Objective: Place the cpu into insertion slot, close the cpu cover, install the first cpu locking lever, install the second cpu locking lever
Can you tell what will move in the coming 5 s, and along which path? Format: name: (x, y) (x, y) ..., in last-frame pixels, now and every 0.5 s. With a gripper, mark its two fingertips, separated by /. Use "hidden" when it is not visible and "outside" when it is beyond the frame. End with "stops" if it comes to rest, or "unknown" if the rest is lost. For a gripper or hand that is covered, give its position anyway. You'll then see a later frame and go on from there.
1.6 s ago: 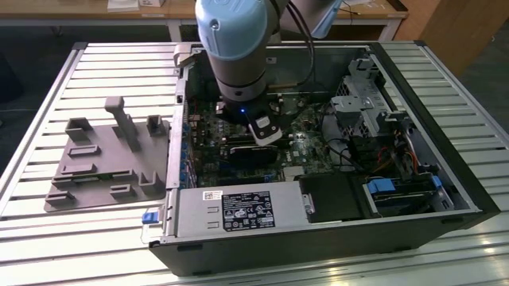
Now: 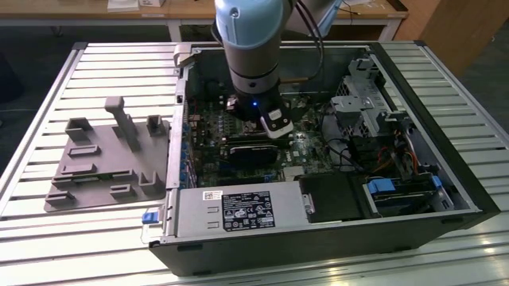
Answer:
gripper: (260, 129)/(260, 129) (260, 127)/(260, 127) (261, 126)/(261, 126) (261, 124)/(261, 124) (261, 122)/(261, 122) (261, 121)/(261, 121) (262, 118)/(261, 118) stops

